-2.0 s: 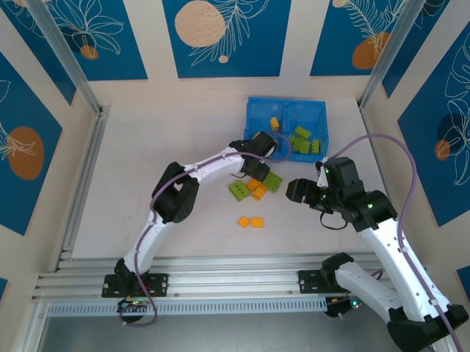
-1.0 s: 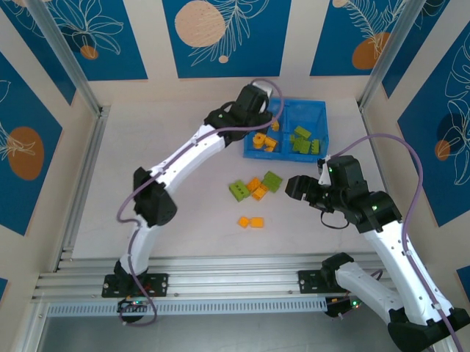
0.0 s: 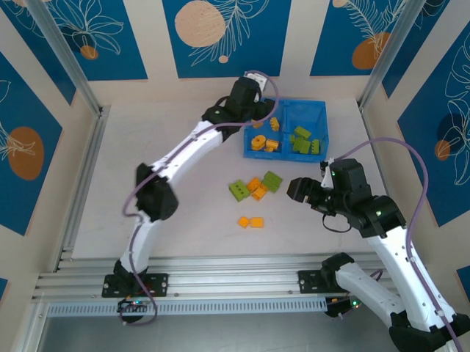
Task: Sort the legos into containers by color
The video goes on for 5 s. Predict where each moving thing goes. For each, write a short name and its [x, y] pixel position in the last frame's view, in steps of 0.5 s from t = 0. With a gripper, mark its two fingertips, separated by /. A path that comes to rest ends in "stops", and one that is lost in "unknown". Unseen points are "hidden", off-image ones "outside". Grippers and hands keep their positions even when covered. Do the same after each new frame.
green lego brick: [236, 192] [236, 192] [236, 192] [235, 192] [234, 192] [232, 191] hidden hidden hidden hidden [292, 124]
green lego brick: [242, 188] [242, 188] [242, 188] [243, 188] [247, 186] [251, 182] stops
orange curved lego brick: [253, 185] [253, 185] [253, 185] [254, 184] [255, 183] hidden [260, 172] stops
robot's left gripper: [252, 98]/[270, 103] [217, 144]/[236, 166] [180, 180]/[198, 209] [180, 186]/[197, 215] [181, 187]/[197, 215] [183, 188]/[199, 216] [194, 185]/[209, 214] [189, 180]/[209, 204] [205, 184]/[226, 199] [232, 208]/[250, 221] [234, 219]/[246, 230]
robot's right gripper: [290, 188]/[308, 196] [271, 195]/[291, 199] [236, 196]/[248, 193] [233, 193]/[240, 190] [228, 197]/[239, 192] [230, 189]/[235, 187] [295, 127]/[301, 127] [300, 114]/[308, 116] [297, 130]/[306, 133] [286, 176]/[305, 180] [286, 180]/[305, 185]

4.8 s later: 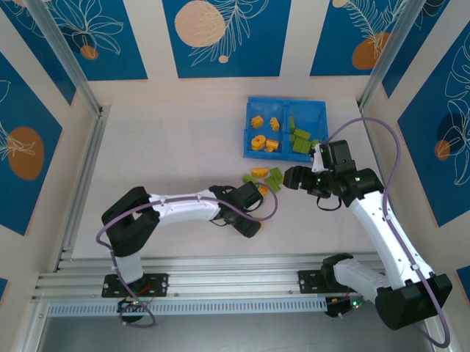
robot's left gripper: [237, 216]/[252, 229] [235, 220]/[246, 230] [240, 220]/[246, 226] [249, 172]/[256, 176] [264, 116]/[274, 121] [263, 103]/[278, 111] [225, 144]/[239, 172] [212, 179]/[220, 212] [213, 178]/[220, 211] [215, 176]/[224, 209] [212, 172]/[227, 200]
robot's right gripper: [287, 180]/[306, 185] [284, 182]/[303, 187] [280, 186]/[299, 191] [289, 181]/[309, 188] [297, 187]/[316, 195] [295, 191]/[314, 200] [275, 198]/[294, 199] [270, 194]/[286, 192] [271, 188]/[278, 187] [271, 172]/[278, 172] [304, 132]/[311, 135]

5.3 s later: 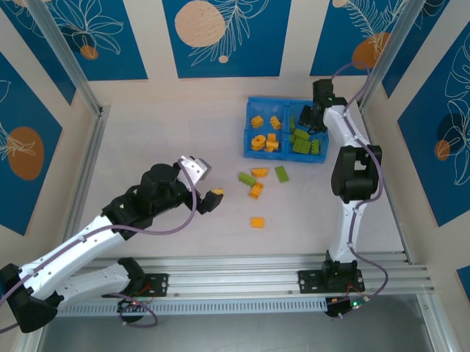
orange long lego brick: [256, 190] [256, 190] [256, 190] hidden hidden hidden hidden hidden [268, 125] stops
robot's left gripper: [199, 169]/[221, 190] [200, 172]/[223, 189] [224, 187]/[248, 193] [244, 194]/[263, 200] [251, 193]/[259, 196] [257, 179]/[264, 181] [267, 123]/[274, 125] [263, 116]/[278, 120] [241, 112]/[259, 123] [208, 176]/[222, 205] [203, 184]/[216, 215]
robot's right gripper: [304, 123]/[312, 125] [302, 116]/[312, 120] [283, 168]/[300, 174] [291, 198]/[314, 210] [290, 199]/[313, 211] [294, 194]/[316, 208] [300, 192]/[320, 207] [303, 197]/[322, 213] [288, 191]/[312, 201] [275, 179]/[296, 181] [275, 175]/[288, 175]

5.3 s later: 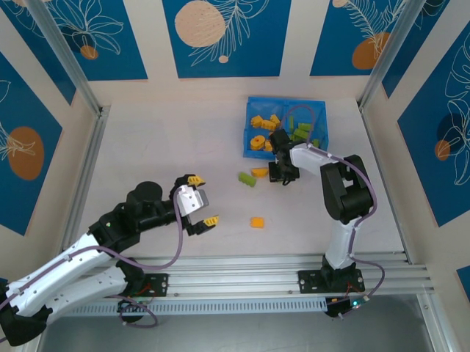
robot's left gripper: [205, 184]/[217, 215] [204, 184]/[216, 215] [208, 181]/[221, 213] [208, 179]/[225, 205] [217, 181]/[240, 193] [254, 168]/[273, 182] [259, 165]/[271, 179] [256, 173]/[262, 180] [258, 174]/[262, 178] [266, 116]/[271, 119] [261, 119]/[268, 124]
robot's right gripper: [275, 179]/[285, 178] [279, 165]/[287, 165] [305, 119]/[312, 121] [297, 113]/[309, 116] [295, 134]/[310, 139] [287, 183]/[305, 191] [294, 190]/[313, 198] [293, 190]/[310, 200] [292, 190]/[310, 200] [294, 190]/[311, 200] [296, 192]/[314, 202]

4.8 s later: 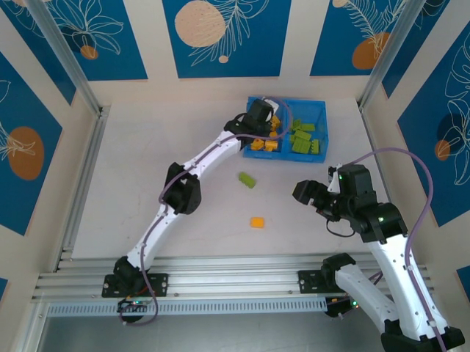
green lego brick: [247, 179] [247, 179] [247, 179] [247, 179] [247, 179] [248, 180] hidden hidden hidden [300, 147] [300, 147]
robot's left gripper: [261, 121]/[266, 123] [262, 110]/[272, 116] [234, 135]/[245, 144] [221, 182]/[234, 180] [199, 175]/[215, 173] [184, 185]/[207, 189] [199, 185]/[220, 199] [204, 186]/[224, 202] [203, 186]/[222, 202] [216, 196]/[233, 215] [248, 219]/[248, 246]
robot's right gripper: [296, 191]/[313, 201] [296, 191]/[314, 202] [290, 192]/[308, 201] [277, 193]/[297, 199] [249, 187]/[268, 183] [245, 183]/[253, 180] [248, 175]/[253, 173] [293, 133]/[298, 133] [302, 137]/[308, 140] [301, 133]/[311, 137] [294, 179]/[311, 188]

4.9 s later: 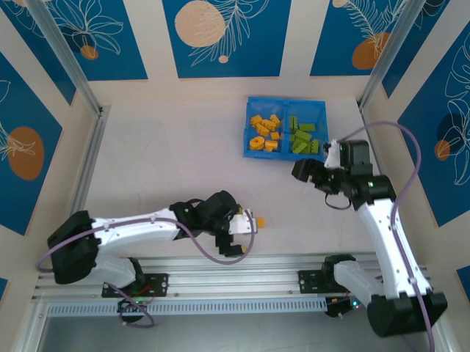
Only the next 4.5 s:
orange rectangular lego brick: [257, 222] [257, 222] [258, 223] [257, 221] hidden hidden [268, 135] stops
robot's left gripper: [243, 219]/[244, 247] [261, 215]/[261, 237] [258, 222]/[259, 231] [258, 208]/[259, 215] [264, 115]/[269, 121] [258, 101]/[269, 112] [226, 105]/[241, 117] [159, 159]/[182, 167] [132, 173]/[159, 174] [141, 172]/[166, 173]
robot's right gripper: [295, 169]/[311, 177] [293, 194]/[311, 205] [293, 195]/[311, 206] [293, 191]/[310, 203] [296, 185]/[313, 197] [297, 188]/[313, 200] [302, 184]/[321, 196] [314, 180]/[337, 189] [302, 169]/[324, 171] [300, 163]/[324, 165]

